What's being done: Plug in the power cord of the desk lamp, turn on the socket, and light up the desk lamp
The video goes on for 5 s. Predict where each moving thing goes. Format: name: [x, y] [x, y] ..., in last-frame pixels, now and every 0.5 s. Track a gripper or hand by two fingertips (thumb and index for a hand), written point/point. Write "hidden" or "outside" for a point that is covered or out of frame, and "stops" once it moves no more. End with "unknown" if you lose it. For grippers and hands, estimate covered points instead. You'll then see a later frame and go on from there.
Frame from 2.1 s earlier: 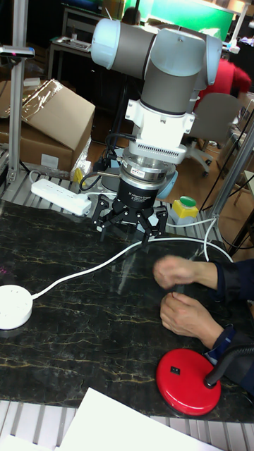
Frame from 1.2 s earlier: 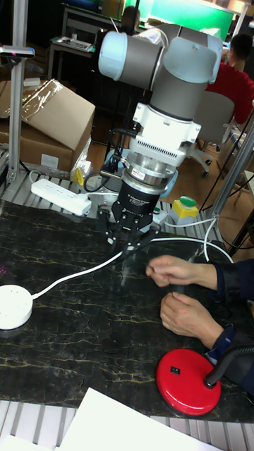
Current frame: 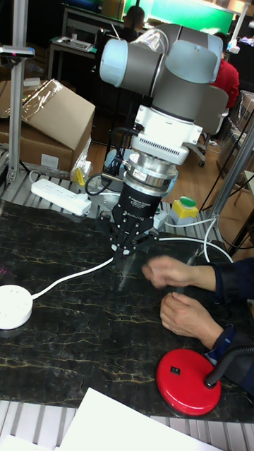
black power plug: [178, 289] [128, 296] [161, 317] [166, 300] [165, 302] [161, 309] [156, 299] [154, 288] [149, 285] [144, 288] [142, 288]
black two-finger gripper: [115, 262]/[119, 263] [121, 270]/[130, 271] [133, 274]/[159, 278] [145, 284]/[172, 290] [145, 290]/[169, 295] [152, 295]/[175, 300] [152, 297]/[173, 302] [148, 292]/[168, 296] [143, 290]/[164, 294] [141, 291]/[160, 295] [138, 290]/[154, 294]
hand on the left: [151, 273]/[144, 269] [143, 272]/[139, 269] [158, 290]/[153, 297] [166, 290]/[162, 294] [163, 295]/[157, 299] [163, 301]/[155, 302] [159, 286]/[152, 289] [162, 278]/[155, 278] [156, 270]/[148, 270] [152, 266]/[142, 265] [149, 265]/[139, 263]
hand on the right: [173, 294]/[167, 295] [172, 295]/[166, 297] [168, 298]/[161, 301] [169, 297]/[158, 297] [169, 301]/[157, 299] [166, 306]/[152, 308] [167, 298]/[151, 303] [168, 298]/[160, 298] stops

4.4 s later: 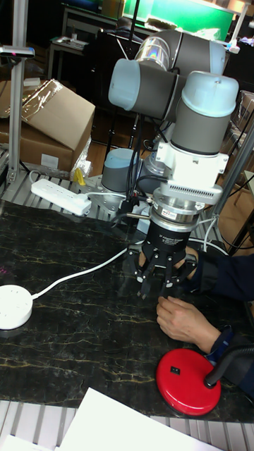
black power plug: [145, 289] [143, 288] [140, 287] [140, 288] [139, 288] [139, 290] [137, 289] [118, 279] [94, 266] [70, 256] [84, 260]
round white power socket: [10, 307] [10, 307] [10, 307] [10, 307] [10, 307] [10, 307] [10, 307] [10, 307] [10, 307] [55, 302] [66, 307]
black two-finger gripper: [142, 292]/[161, 296] [138, 290]/[155, 294] [135, 289]/[149, 293] [134, 290]/[148, 294] [133, 291]/[147, 294] [133, 292]/[145, 295] [131, 292]/[144, 295] [112, 282]/[125, 284] [89, 269]/[101, 270] [64, 259]/[76, 258] [79, 263]/[91, 263]
hand on the left: [153, 266]/[143, 266] [149, 265]/[139, 264] [146, 264]/[136, 262] [146, 264]/[136, 262] [146, 263]/[136, 261] [146, 262]/[136, 260] [146, 262]/[136, 260] [138, 267]/[128, 264] [129, 274]/[117, 269] [155, 268]/[147, 262] [158, 278]/[150, 278]

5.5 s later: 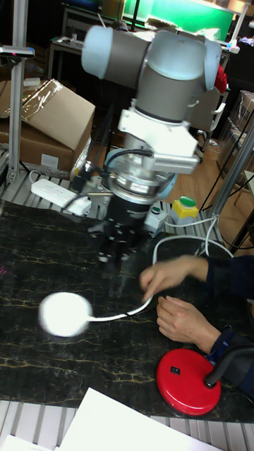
black power plug: [109, 267] [112, 273] [109, 269] [106, 266] [103, 262] [92, 281] [91, 273] [90, 264] [74, 280] [61, 296] [53, 305]
round white power socket: [65, 314] [67, 340] [70, 337] [73, 333] [76, 330] [59, 340] [52, 341] [45, 341] [44, 339] stops
black two-finger gripper: [104, 272]/[116, 271] [105, 277]/[119, 277] [103, 273]/[116, 274] [100, 269]/[113, 270] [97, 266]/[110, 267] [86, 286]/[100, 285] [85, 277]/[98, 277] [83, 268]/[97, 269] [67, 285]/[81, 285] [54, 299]/[68, 300] [47, 309]/[61, 310]
hand on the left: [154, 292]/[144, 300] [140, 287]/[131, 292] [139, 284]/[130, 288] [139, 280]/[130, 282] [139, 277]/[129, 277] [132, 288]/[121, 287] [128, 288]/[117, 286] [123, 287]/[113, 285] [124, 289]/[114, 287] [124, 291]/[115, 289] [123, 292]/[114, 290]

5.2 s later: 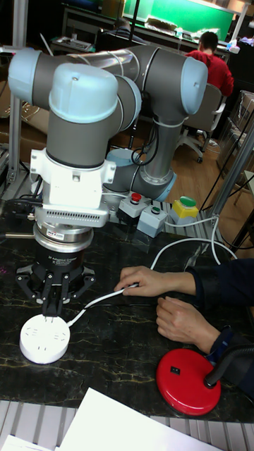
black power plug: [50, 309] [46, 322] [43, 332] [43, 338] [43, 341] [43, 340] [42, 340] [42, 340] [41, 342] [41, 344] [38, 344]
black two-finger gripper: [44, 313]/[58, 314] [39, 326]/[53, 327] [36, 337]/[50, 337] [36, 342]/[50, 343] [36, 345]/[50, 346] [36, 345]/[50, 345] [35, 344]/[49, 345] [35, 345]/[49, 346] [34, 347]/[48, 347] [34, 348]/[47, 349] [39, 349]/[52, 350]

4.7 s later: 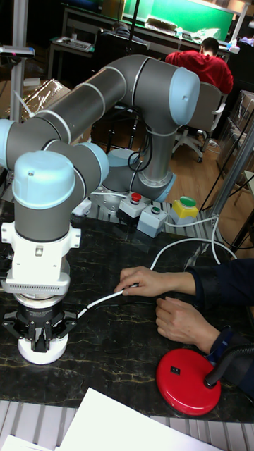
black power plug: [40, 345] [36, 344] [32, 342] stops
round white power socket: [43, 339] [40, 338] [37, 337] stops
black two-finger gripper: [34, 349]/[47, 350] [43, 350]/[55, 351] [51, 351]/[62, 352] [53, 336]/[60, 336] [52, 321]/[56, 321] [41, 325]/[44, 325] [37, 327]/[40, 328] [35, 328]/[38, 329] [34, 329]/[37, 331] [50, 328]/[54, 330] [67, 328]/[71, 329]
hand on the left: [123, 293]/[114, 291] [123, 294]/[114, 292] [123, 294]/[115, 292] [123, 294]/[115, 292] [123, 294]/[115, 292] [123, 294]/[115, 292] [123, 294]/[115, 292] [123, 294]/[115, 292] [123, 294]/[115, 292] [139, 300]/[130, 299] [155, 306]/[145, 306]

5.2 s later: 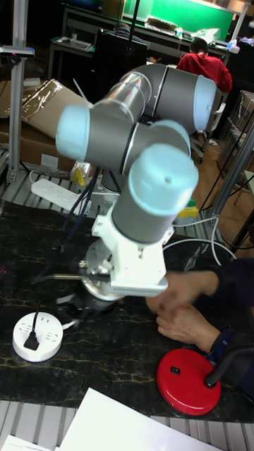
black two-finger gripper: [74, 327]/[77, 329] [94, 335]/[98, 336] [119, 344]/[123, 344] [142, 353]/[146, 353] [157, 359]/[161, 359] [172, 366]/[176, 366] [180, 370]/[184, 370] [178, 372]/[181, 372] [175, 375]/[178, 375] [162, 368]/[166, 368] [147, 360]/[151, 360]
hand on the left: [161, 308]/[151, 309] [176, 302]/[167, 303] [195, 295]/[188, 295] [211, 290]/[204, 290] [212, 295]/[207, 295] [214, 300]/[209, 301] [215, 303]/[210, 305] stops
hand on the right: [166, 299]/[159, 301] [166, 299]/[159, 301] [165, 298]/[158, 301] [170, 302]/[164, 307] [201, 324]/[198, 333] [232, 346]/[232, 360] [250, 359]/[252, 376] stops

